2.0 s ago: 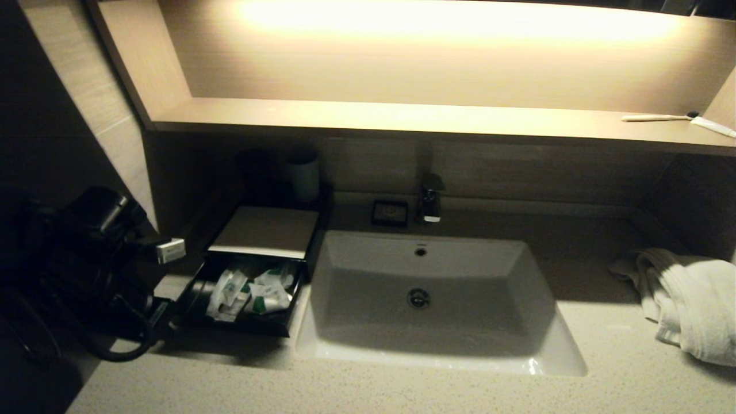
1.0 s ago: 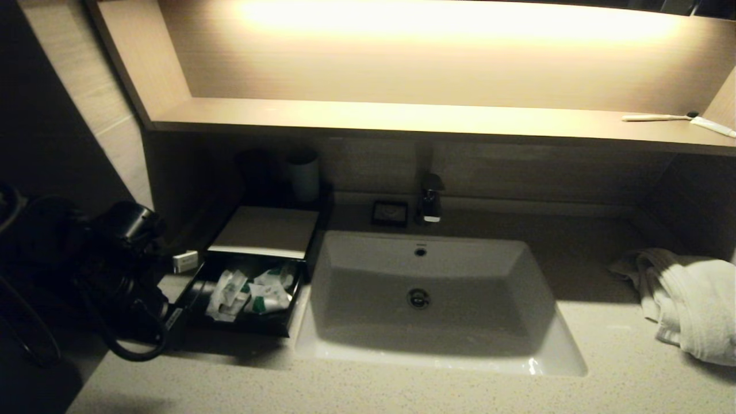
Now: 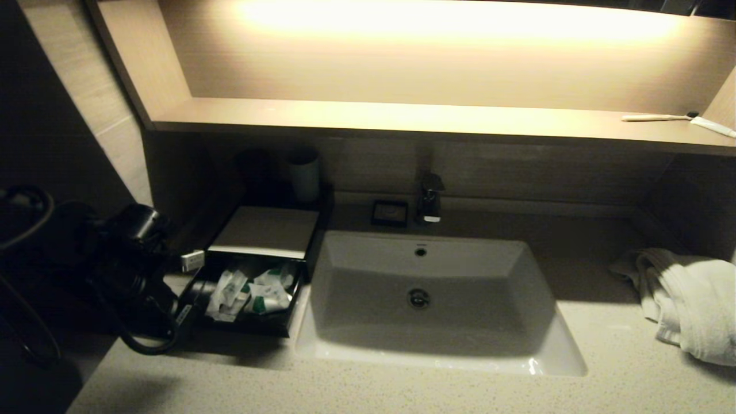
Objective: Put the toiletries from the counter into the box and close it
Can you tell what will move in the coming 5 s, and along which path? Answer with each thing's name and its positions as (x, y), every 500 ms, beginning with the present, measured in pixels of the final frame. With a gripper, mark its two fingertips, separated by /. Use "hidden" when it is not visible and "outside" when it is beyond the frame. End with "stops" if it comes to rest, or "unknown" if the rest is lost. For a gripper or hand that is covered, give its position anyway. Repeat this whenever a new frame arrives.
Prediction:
black toiletry box drawer: (245, 292) (245, 292) (245, 292) (248, 284) (251, 274) (254, 265) (257, 260) (259, 254) (260, 250) stops
white and green toiletry packets: (250, 293) (250, 293) (250, 293) (254, 289) (257, 282) (260, 273) (262, 268) (263, 263) hidden hidden hidden
robot's left gripper: (188, 343)/(189, 343) (195, 335)/(196, 335) (201, 327)/(202, 327) (211, 319)/(212, 319) (221, 307)/(222, 307) (227, 298)/(228, 298) (231, 294)/(232, 294) (236, 285)/(237, 285) (238, 282)/(239, 282) stops

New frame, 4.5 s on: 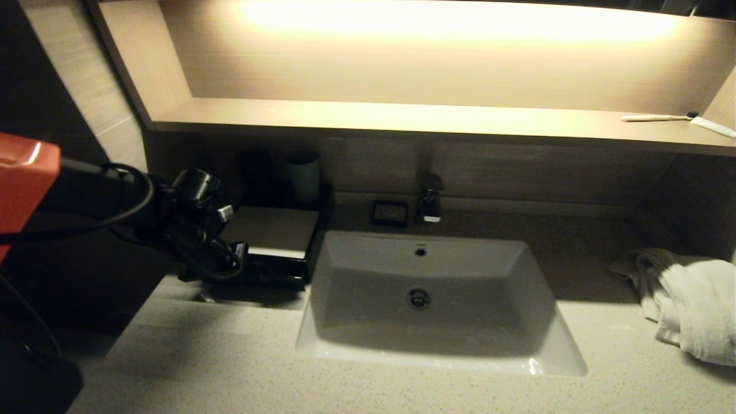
robot's left gripper: (239, 281)/(240, 281) (241, 278)/(242, 278) (241, 275)/(242, 275) (242, 270)/(243, 269) (242, 268)/(243, 268) (231, 272)/(232, 272) (203, 287)/(204, 287) (160, 272)/(162, 272) (94, 296)/(96, 297) (21, 360)/(24, 360) outside

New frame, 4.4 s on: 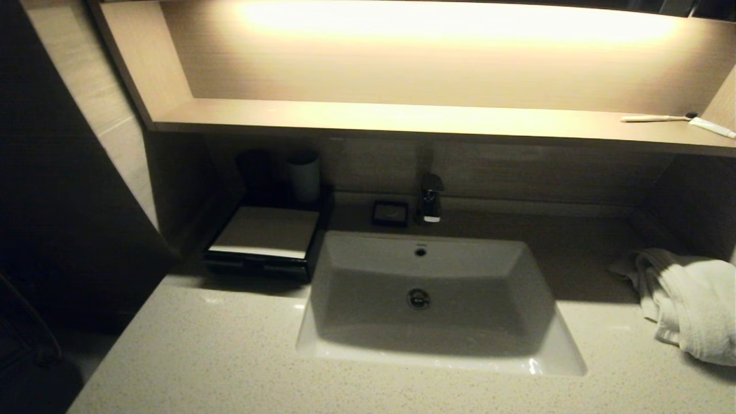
robot's left gripper: (35, 349)/(37, 349) outside/(1, 409) outside outside outside outside stops

